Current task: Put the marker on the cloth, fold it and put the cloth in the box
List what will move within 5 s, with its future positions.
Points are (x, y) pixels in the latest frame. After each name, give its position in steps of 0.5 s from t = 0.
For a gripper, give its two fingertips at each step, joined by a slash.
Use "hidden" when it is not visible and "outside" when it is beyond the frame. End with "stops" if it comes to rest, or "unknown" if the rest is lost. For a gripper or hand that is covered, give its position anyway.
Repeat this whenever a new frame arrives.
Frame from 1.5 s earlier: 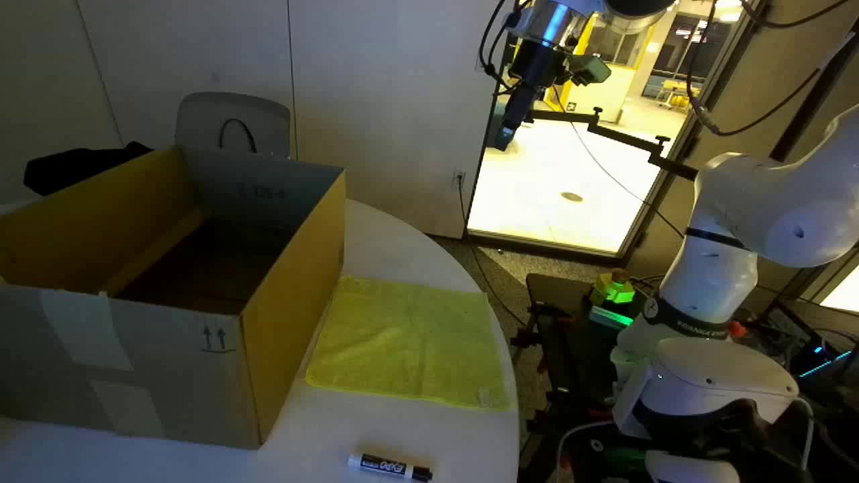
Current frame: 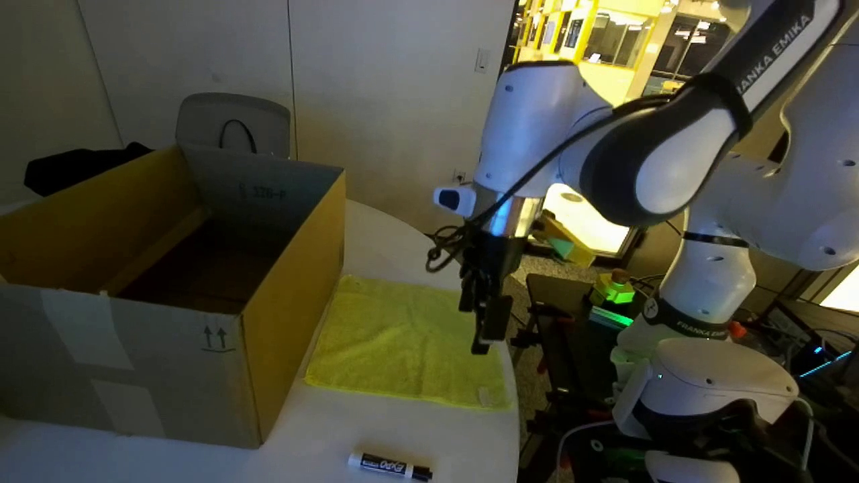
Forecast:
black and white marker: (391, 467) (391, 467) (391, 467) (391, 467) (391, 467) (397, 472) (389, 422) (398, 357) (406, 338) stops
gripper: (464, 311)/(477, 350) (434, 380)/(443, 430) (407, 422)/(409, 476) (397, 440)/outside (392, 458)/outside (395, 466)/(398, 479) (390, 423)/(394, 434) (401, 349)/(402, 357) (410, 330)/(409, 337) (414, 332)/(413, 339) (414, 314)/(408, 339)

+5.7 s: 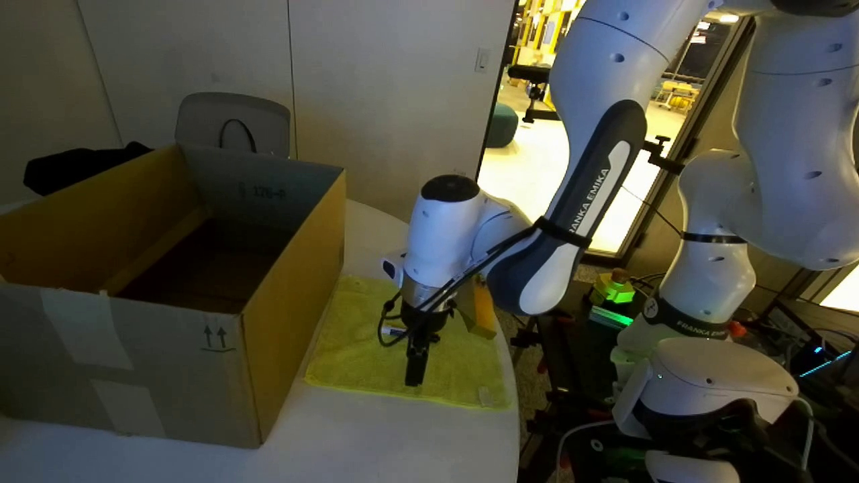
yellow cloth: (409, 342) (409, 343) (408, 346) (406, 346) (407, 337) (412, 329) (414, 324) stops
gripper: (415, 342)/(411, 382) (425, 367)/(425, 410) (424, 379)/(425, 407) (420, 383)/(420, 386) (420, 345)/(420, 347) (433, 314)/(433, 315) (444, 301)/(443, 303) (448, 292)/(437, 306) (454, 280)/(442, 299) (472, 290)/(460, 308) (487, 299)/(477, 318)

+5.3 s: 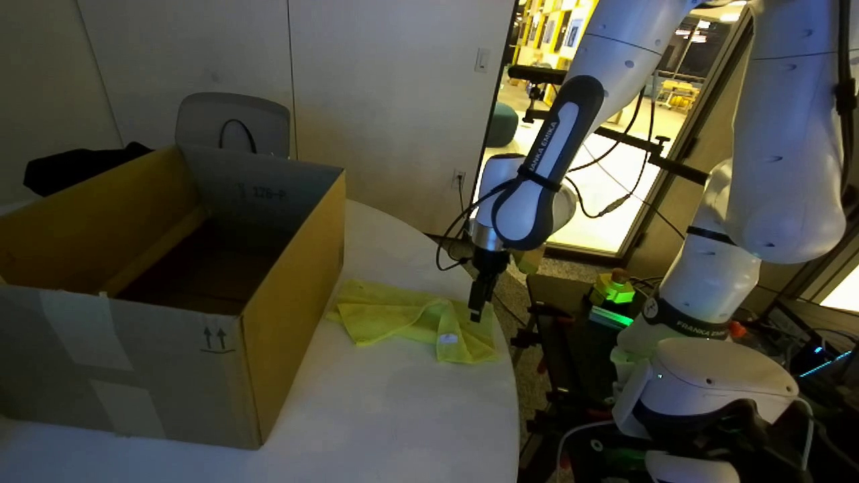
yellow cloth: (416, 322) (417, 321) (417, 321) (417, 320) (414, 318) (411, 317) (408, 318) (396, 323) stops
gripper: (486, 301)/(476, 320) (489, 308)/(480, 328) (489, 309)/(480, 329) (483, 319)/(479, 329) (474, 316)/(474, 317) (455, 303)/(455, 304) (436, 320)/(436, 321) (412, 342)/(411, 344) (401, 332)/(398, 352) (393, 303)/(386, 333) (408, 306)/(404, 336)

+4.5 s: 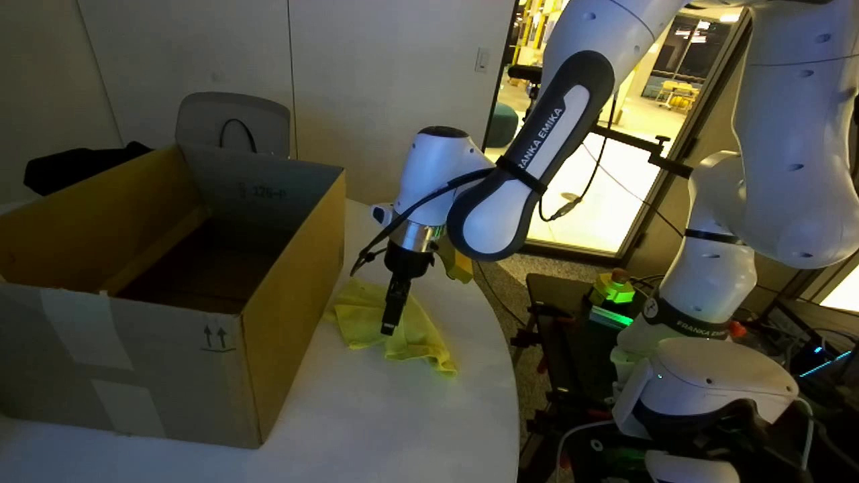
yellow cloth: (391, 325) (391, 325) (392, 327) (392, 325) (398, 316) (399, 268) (376, 206) (315, 162) (234, 182) (218, 263) (228, 310)
gripper: (393, 302)/(387, 332) (410, 307)/(406, 337) (419, 322)/(416, 353) (417, 331)/(416, 350) (418, 327)/(417, 330) (420, 272)/(420, 272) (405, 202)/(405, 203) (338, 158)/(338, 158) (254, 177)/(252, 179) (235, 197)/(219, 216) (248, 169)/(224, 199)

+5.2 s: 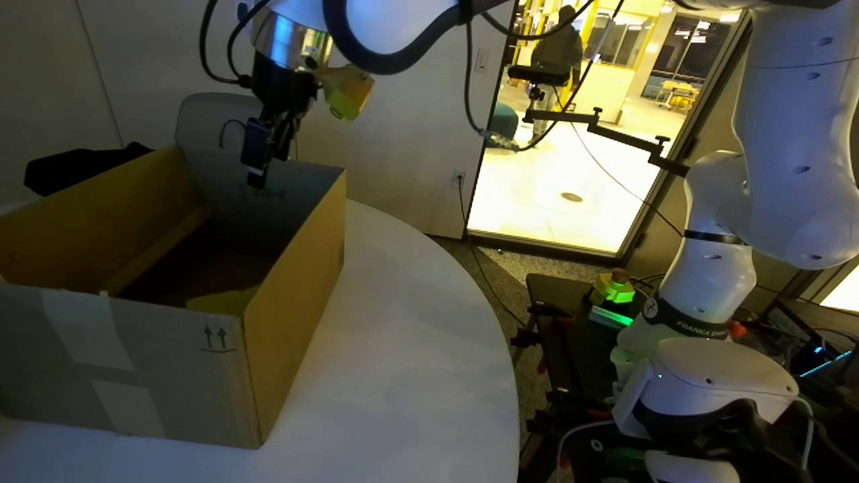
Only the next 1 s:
gripper: (276, 157)/(255, 183) (375, 168)/(363, 191) (465, 202)/(463, 225)

